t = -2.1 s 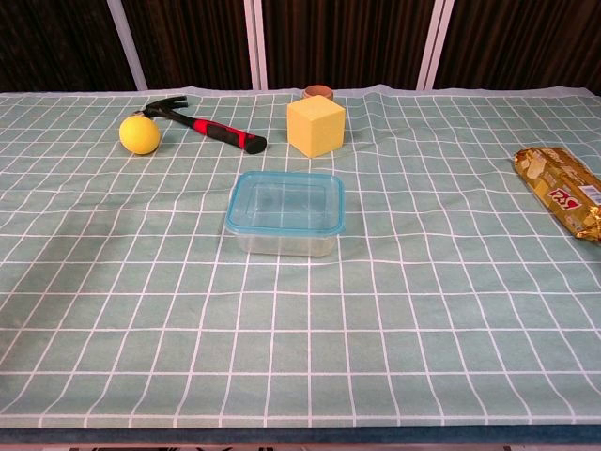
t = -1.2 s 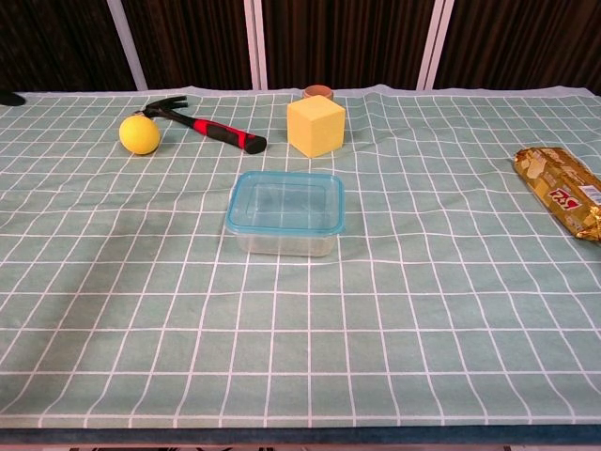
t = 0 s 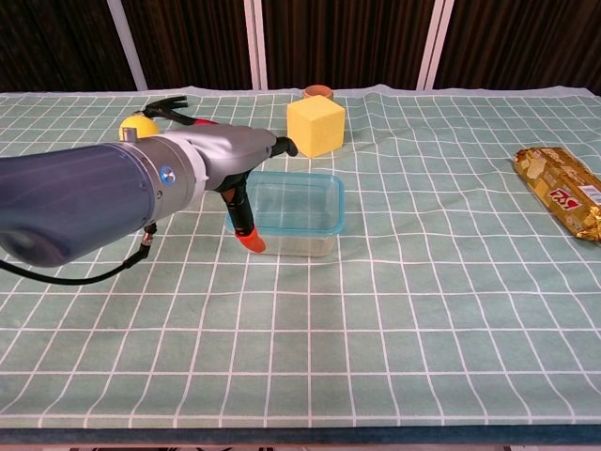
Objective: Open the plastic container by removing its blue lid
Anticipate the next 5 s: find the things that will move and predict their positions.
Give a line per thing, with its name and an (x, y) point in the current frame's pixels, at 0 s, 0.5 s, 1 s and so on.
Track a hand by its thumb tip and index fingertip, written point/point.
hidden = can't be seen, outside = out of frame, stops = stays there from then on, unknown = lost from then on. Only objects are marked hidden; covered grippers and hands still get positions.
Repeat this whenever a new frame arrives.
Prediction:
blue plastic lid: (286, 202) (286, 203) (293, 201) (306, 207) (322, 219) (326, 230) (331, 236) (345, 239) (345, 240) (345, 242) (347, 245)
clear plastic container: (286, 216) (286, 216) (293, 214) (306, 220) (321, 232) (325, 243) (330, 250) (344, 252) (344, 253) (344, 255) (347, 259)
left robot hand: (264, 250)/(297, 154) (271, 251)/(301, 163) (287, 251)/(313, 170) (297, 256)/(332, 178) (301, 265)/(357, 189) (303, 276)/(364, 200) (310, 283)/(371, 206) (324, 286)/(383, 208) (325, 289)/(384, 208) (325, 292)/(383, 211) (327, 295)/(385, 214)
right robot hand: outside outside outside outside outside outside (424, 298)/(414, 179) (402, 304)/(396, 187) (393, 299)/(392, 187) (388, 297)/(394, 188) (387, 296)/(399, 191)

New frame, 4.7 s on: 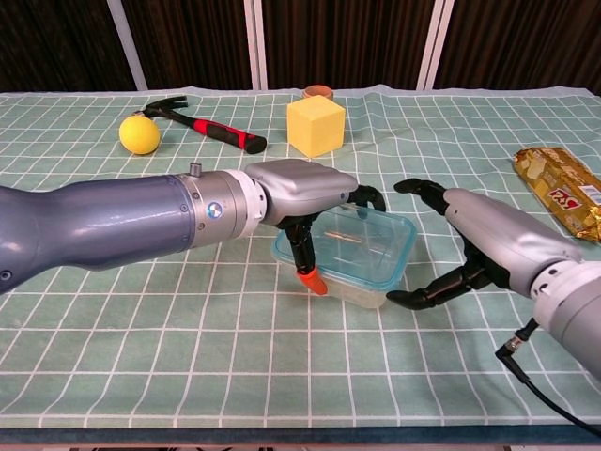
blue plastic lid: (346, 243) (349, 246) (350, 246) (349, 244) (345, 242) (341, 239) (338, 235) (347, 241) (348, 241) (346, 234) (343, 228)
left robot hand: (325, 293)/(383, 212) (328, 297)/(385, 215) (329, 297)/(387, 215) (327, 296)/(385, 216) (325, 294)/(385, 215) (325, 293)/(386, 214) (332, 298)/(393, 221) (345, 307)/(401, 225) (347, 308)/(402, 225) (343, 301)/(401, 218) (339, 292)/(399, 203)
right robot hand: (386, 295)/(394, 188) (388, 297)/(401, 193) (385, 295)/(404, 195) (380, 287)/(404, 185) (370, 282)/(395, 179) (357, 275)/(384, 172) (344, 253)/(378, 153) (375, 259)/(405, 164) (385, 256)/(399, 201) (385, 244)/(395, 206) (393, 241)/(400, 213)

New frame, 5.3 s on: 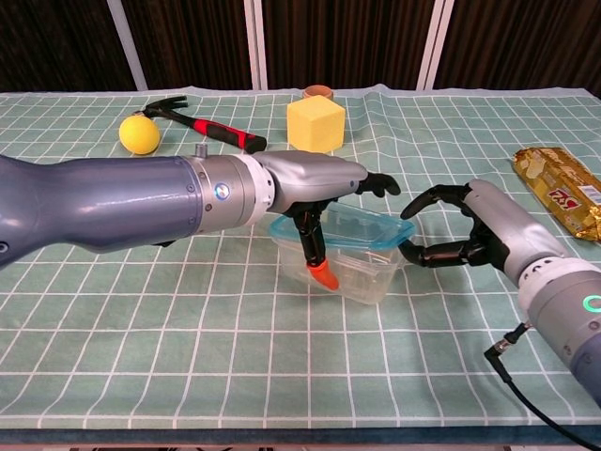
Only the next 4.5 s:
blue plastic lid: (342, 225) (350, 202) (353, 197) (382, 200) (406, 197) (419, 144) (471, 135) (530, 157) (597, 166) (597, 257)
clear plastic container: (343, 251) (344, 242) (347, 238) (351, 237) stops
left robot hand: (337, 288)/(398, 194) (333, 274)/(400, 180) (334, 271)/(401, 176) (323, 246)/(393, 148) (302, 232)/(373, 134) (290, 208)/(356, 103) (257, 190)/(318, 81) (207, 180)/(268, 67) (129, 189)/(196, 65) (44, 214)/(117, 75)
right robot hand: (398, 239)/(403, 217) (400, 222)/(410, 220) (401, 222)/(412, 221) (403, 206)/(423, 208) (413, 202)/(425, 186) (423, 149)/(433, 131) (476, 140)/(488, 121) (519, 164)/(533, 142) outside outside

